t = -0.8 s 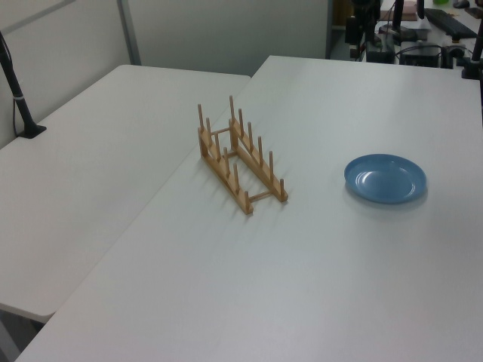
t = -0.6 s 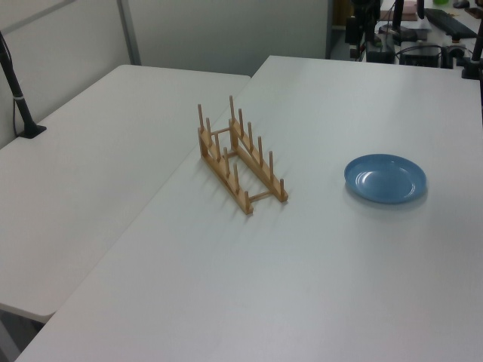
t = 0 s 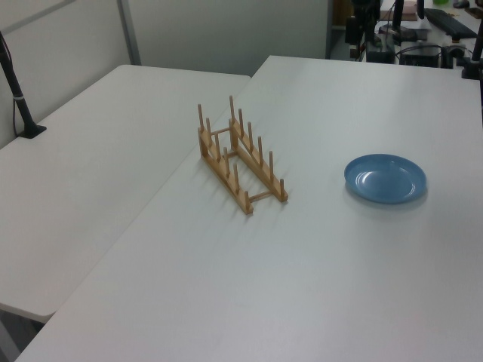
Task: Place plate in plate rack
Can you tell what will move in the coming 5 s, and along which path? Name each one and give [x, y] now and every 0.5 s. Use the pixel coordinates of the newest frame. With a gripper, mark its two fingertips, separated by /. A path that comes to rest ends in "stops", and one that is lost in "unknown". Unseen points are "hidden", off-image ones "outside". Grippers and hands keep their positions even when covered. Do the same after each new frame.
blue plate: [386, 179] [386, 179] [386, 179] [386, 179] [385, 179] [377, 172] [340, 132] [289, 92] [251, 91] [239, 89] [232, 98]
gripper: [369, 42]/[355, 58] [367, 45]/[358, 62] [371, 83]/[376, 97] [372, 128]/[380, 139] [373, 156]/[376, 161] [370, 154]/[370, 155] [341, 105]/[341, 106] [308, 68]/[308, 69] [274, 66]/[273, 67] [266, 64]/[265, 65] [260, 73]/[259, 74]

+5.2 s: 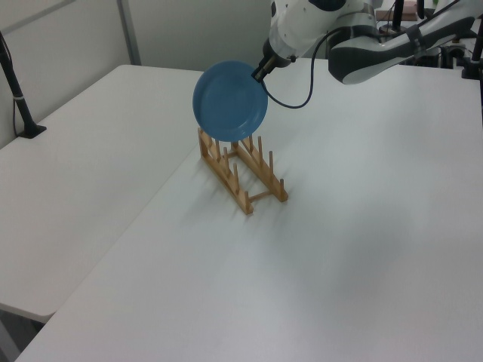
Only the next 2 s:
blue plate: [230, 101] [232, 116] [240, 131] stops
gripper: [258, 76]/[257, 77] [257, 88]/[257, 89] [263, 94]/[259, 100] [269, 80]/[251, 104] [275, 74]/[251, 91]

